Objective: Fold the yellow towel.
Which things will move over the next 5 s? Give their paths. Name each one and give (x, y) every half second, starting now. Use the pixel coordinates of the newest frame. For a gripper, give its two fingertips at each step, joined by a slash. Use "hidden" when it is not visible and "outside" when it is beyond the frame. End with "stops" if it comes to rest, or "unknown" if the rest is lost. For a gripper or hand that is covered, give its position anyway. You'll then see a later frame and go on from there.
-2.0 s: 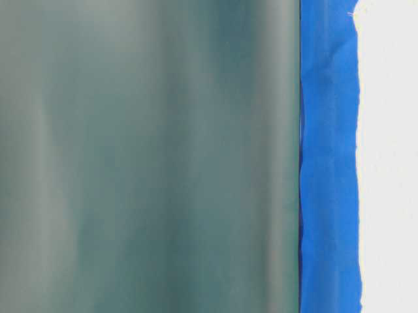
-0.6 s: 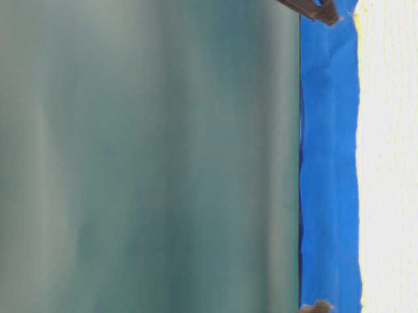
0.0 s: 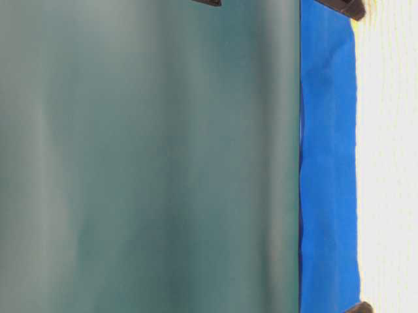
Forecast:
yellow striped towel: (388, 156) (387, 156) (382, 156) (383, 155) (399, 149) (412, 142) (415, 132) (415, 134) (415, 137) stops
left gripper: (369, 305)/(371, 309) (361, 304)/(364, 307) (340, 304)/(344, 308) (336, 303)/(339, 307) outside outside outside outside outside outside outside
right gripper: (358, 18)/(363, 14) (353, 19)/(359, 15) (333, 22)/(340, 17) (328, 20)/(335, 15) outside outside outside outside outside outside outside

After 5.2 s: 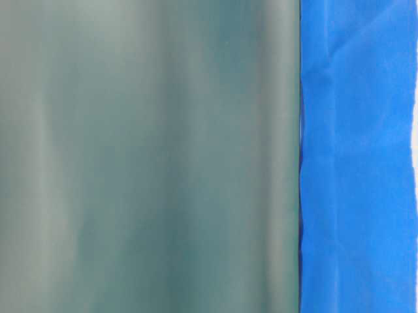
yellow striped towel: (415, 140) (408, 121) (352, 151) (336, 159) (332, 167) (333, 133) (338, 80) (349, 92) (360, 104) (368, 122) (373, 144)
left gripper: outside outside outside outside outside (290, 125)/(302, 132) (311, 28)/(324, 36) (353, 60)/(362, 67) (395, 93)/(401, 99) (410, 136)/(417, 149) (405, 189)/(417, 212)
right gripper: outside outside outside outside (241, 49)/(247, 46) (234, 93)/(240, 90) (234, 118)/(239, 115) (249, 129)/(255, 126) (264, 140)/(270, 136) (275, 155)/(282, 152) (284, 174)/(290, 170)

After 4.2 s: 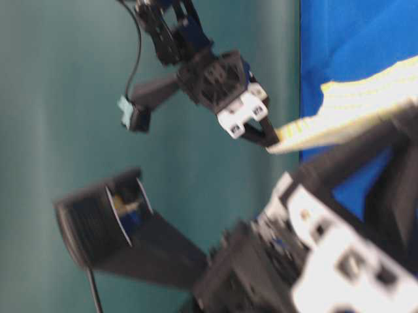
yellow striped towel: (364, 110) (370, 132) (376, 154) (379, 167) (379, 167) (379, 167) (379, 167) (378, 167) (376, 168) (374, 170) (368, 170)
left gripper: (413, 106)/(417, 113) (408, 159)/(417, 176) (403, 212)/(417, 239) (366, 244)/(382, 273) (282, 247)/(297, 263) (246, 237)/(261, 245) (295, 215)/(304, 220) (325, 201)/(330, 205) (328, 199)/(333, 202) (331, 197)/(336, 200) (321, 201)/(326, 205)
right gripper: (270, 145)/(277, 141) (279, 163)/(286, 160) (288, 182)/(294, 178) (284, 174)/(290, 171) (262, 129)/(269, 126) (259, 107)/(266, 103) (305, 118)/(311, 114) (331, 126)/(337, 122) (326, 126)/(332, 123) (322, 127)/(328, 124) (317, 129)/(323, 125)

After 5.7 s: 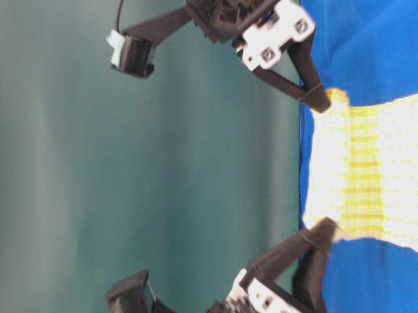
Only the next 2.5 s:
yellow striped towel: (364, 168) (390, 168) (404, 170) stops
left gripper: (328, 220)/(335, 224) (391, 253)/(402, 259) outside outside outside outside
right gripper: (321, 111)/(329, 106) (364, 97)/(374, 90) outside outside outside outside

